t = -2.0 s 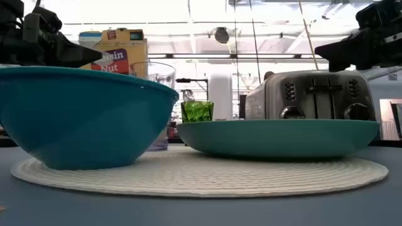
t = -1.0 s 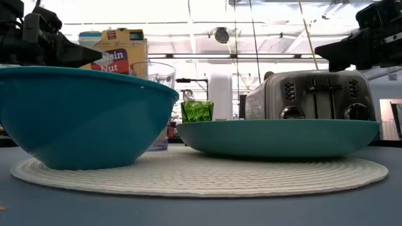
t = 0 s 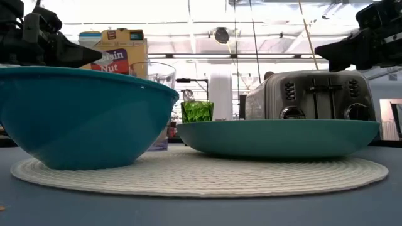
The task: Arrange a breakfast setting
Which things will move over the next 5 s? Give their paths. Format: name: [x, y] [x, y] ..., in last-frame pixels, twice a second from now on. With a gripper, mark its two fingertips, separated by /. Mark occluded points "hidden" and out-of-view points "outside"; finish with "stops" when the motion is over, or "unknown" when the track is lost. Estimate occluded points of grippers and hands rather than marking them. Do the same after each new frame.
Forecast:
robot's left gripper: [101, 55]/[101, 55] [102, 53]/[102, 53] [103, 64]/[103, 54] [103, 67]/[103, 50] [101, 19]/outside outside outside [130, 0]/outside [115, 22]/[120, 18] [116, 43]/[120, 42] [117, 59]/[120, 59]

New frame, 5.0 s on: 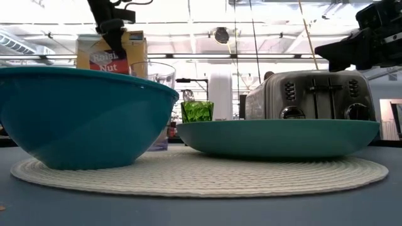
yellow Raisin Nut Bran cereal box: [112, 88] [111, 89] [110, 89] [109, 87] [110, 76] [119, 53] [131, 36] [152, 18] [181, 7] [213, 2] [242, 1]
robot's left gripper: [117, 59]/[120, 59] [115, 65]/[117, 66] [116, 66]/[116, 66] [116, 64]/[116, 64] [112, 49]/[112, 49] [111, 26]/[111, 26] [121, 10]/[121, 10] outside outside outside outside
robot's right gripper: [318, 57]/[318, 57] [318, 57]/[318, 57] [318, 57]/[318, 57] [318, 57]/[318, 57] [317, 54]/[317, 54] [317, 44]/[317, 44] [319, 18]/[319, 18] [315, 17]/[315, 17] [318, 7]/[313, 20] [319, 2]/[308, 25] outside/[298, 18]

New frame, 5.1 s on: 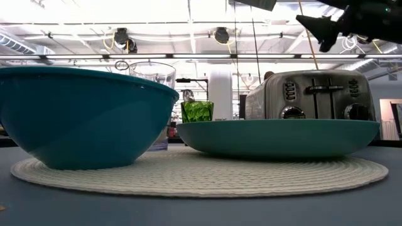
yellow Raisin Nut Bran cereal box: [248, 1] [251, 1] [250, 2] [249, 2] [247, 3] [254, 2] [266, 1] [270, 1] stops
robot's right gripper: outside/[295, 13] outside/[288, 5] outside outside/[273, 8] outside/[271, 12] outside outside outside stops

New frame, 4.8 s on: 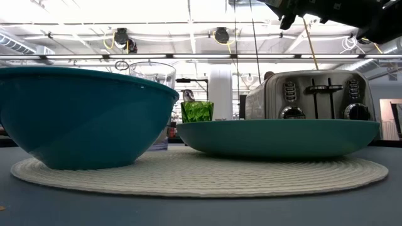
yellow Raisin Nut Bran cereal box: [269, 1] [274, 1] [281, 1] [296, 1] [295, 1] [228, 2] [223, 4] [221, 8] [220, 10] [219, 12] [216, 13]
robot's left gripper: outside outside outside outside outside [114, 20]/[107, 4] stops
robot's right gripper: outside outside outside outside outside outside/[297, 8] [325, 3]/[303, 23] [322, 8]/[301, 27] [323, 11]/[302, 29] [317, 10]/[298, 28] outside/[296, 7]

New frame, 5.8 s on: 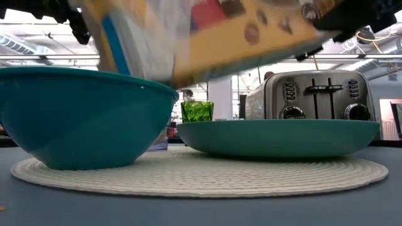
yellow Raisin Nut Bran cereal box: [210, 16] [204, 8] [201, 4] [193, 6] [187, 8] [183, 8] [180, 10] [177, 12] [177, 11] [176, 7] [176, 7]
robot's right gripper: [313, 17]/[293, 33] [309, 1]/[289, 18] outside/[288, 6] outside/[280, 7] outside/[275, 7] [296, 1]/[277, 16] outside/[272, 13] outside/[273, 14] outside/[272, 13] [292, 1]/[273, 16] outside/[272, 5]

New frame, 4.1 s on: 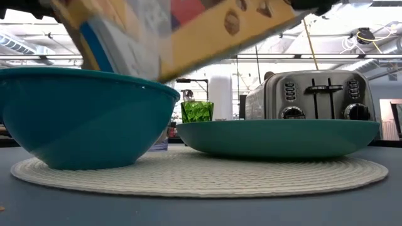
yellow Raisin Nut Bran cereal box: [178, 10] [176, 6] [177, 7] [177, 9] [178, 9] [178, 8] [183, 4] stops
robot's left gripper: [114, 21]/[108, 6] [114, 21]/[108, 6] [114, 21]/[108, 6] [114, 21]/[108, 6] [114, 21]/[108, 6] [114, 21]/[108, 6] [114, 22]/[108, 6] [85, 16]/outside [19, 3]/outside outside [35, 9]/outside
robot's right gripper: [293, 2]/[274, 17] outside/[271, 9] outside/[275, 11] [295, 3]/[276, 18] outside/[272, 10] outside/[273, 12] outside/[275, 7] outside/[275, 7] outside/[275, 8] outside/[275, 8] outside/[273, 5]

